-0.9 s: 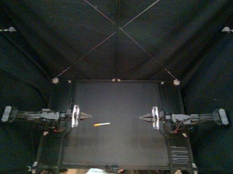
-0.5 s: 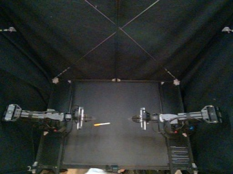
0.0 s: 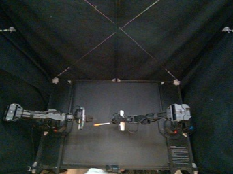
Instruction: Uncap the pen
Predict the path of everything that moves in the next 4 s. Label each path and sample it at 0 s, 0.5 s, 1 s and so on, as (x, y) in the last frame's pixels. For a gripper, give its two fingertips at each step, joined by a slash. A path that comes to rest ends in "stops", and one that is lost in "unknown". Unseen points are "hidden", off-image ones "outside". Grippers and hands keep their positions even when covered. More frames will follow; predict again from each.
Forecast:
white pen with orange cap: (102, 124) (102, 124) (102, 124) (103, 123) (105, 121) (106, 118) (107, 116) stops
robot's left gripper: (95, 120)/(94, 121) (95, 118)/(94, 123) (95, 117)/(94, 123) (95, 117)/(94, 123) (97, 115)/(96, 122) (98, 115)/(97, 122) (99, 113)/(99, 121) (99, 111)/(100, 119) (99, 114)/(100, 117)
robot's right gripper: (114, 125)/(114, 123) (111, 127)/(111, 121) (111, 128)/(111, 122) (113, 127)/(113, 123) (114, 124)/(115, 120) (117, 122)/(117, 118) stops

